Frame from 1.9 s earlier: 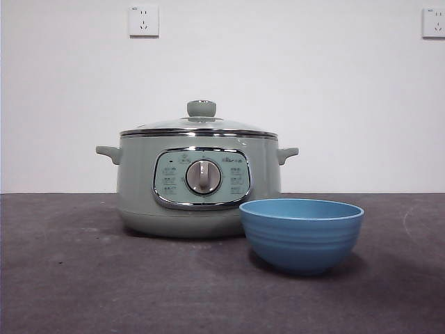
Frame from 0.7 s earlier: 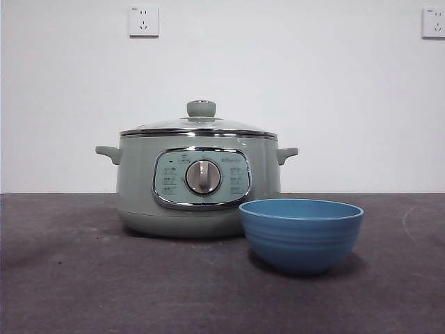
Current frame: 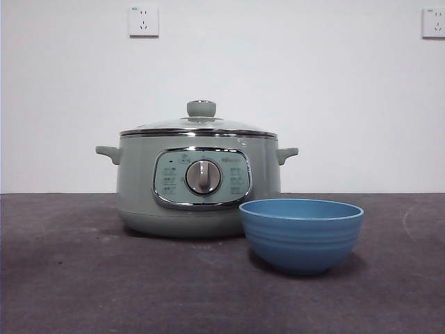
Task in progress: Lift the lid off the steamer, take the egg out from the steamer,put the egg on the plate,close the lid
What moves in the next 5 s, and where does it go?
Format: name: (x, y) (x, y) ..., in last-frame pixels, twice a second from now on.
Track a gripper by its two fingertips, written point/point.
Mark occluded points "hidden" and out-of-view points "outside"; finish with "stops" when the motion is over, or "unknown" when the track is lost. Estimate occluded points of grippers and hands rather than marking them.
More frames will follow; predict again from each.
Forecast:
glass steamer lid with knob: (199, 123) (199, 123) (199, 123) (199, 123) (199, 123) (199, 123) (191, 95) (126, 18) hidden hidden hidden
left gripper: outside outside (157, 37)/(198, 15) (181, 94)/(224, 84) (187, 115)/(227, 112) (193, 115)/(219, 114) (183, 80)/(210, 80) outside outside outside outside
right gripper: outside outside outside outside outside outside outside outside (320, 0)/(352, 35) (245, 14)/(291, 46) (191, 92)/(241, 107)

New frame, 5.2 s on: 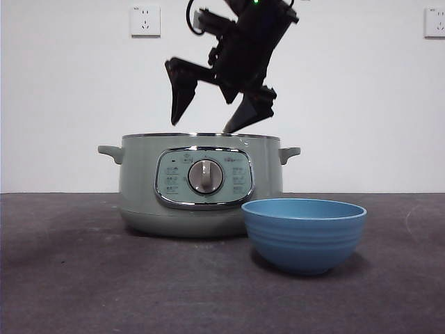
brown egg: hidden hidden hidden hidden (207, 94) (305, 67) (299, 137) hidden hidden (299, 235) (289, 234)
right gripper: (174, 125)/(224, 132) (174, 160)/(222, 163) (180, 175)/(219, 177) (187, 147)/(217, 150) (189, 95)/(220, 99) (275, 71)/(324, 74) (270, 141)/(317, 141) (269, 212)/(314, 212) (260, 228)/(306, 230) (244, 212)/(295, 216) outside

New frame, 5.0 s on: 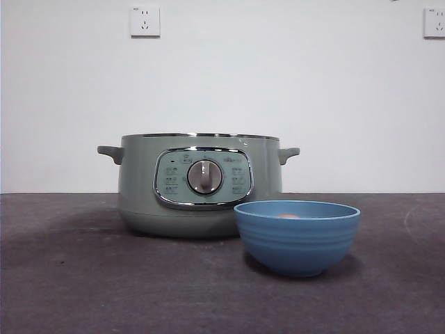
glass steamer lid with knob: hidden (160, 17) (189, 73) (200, 114) (201, 122) (201, 122) stops
left gripper: outside outside (179, 59)/(206, 56) (192, 102)/(216, 101) (195, 114)/(219, 112) (195, 114)/(218, 113) (195, 114)/(218, 113) (193, 115)/(216, 115) (186, 99)/(225, 93) outside outside

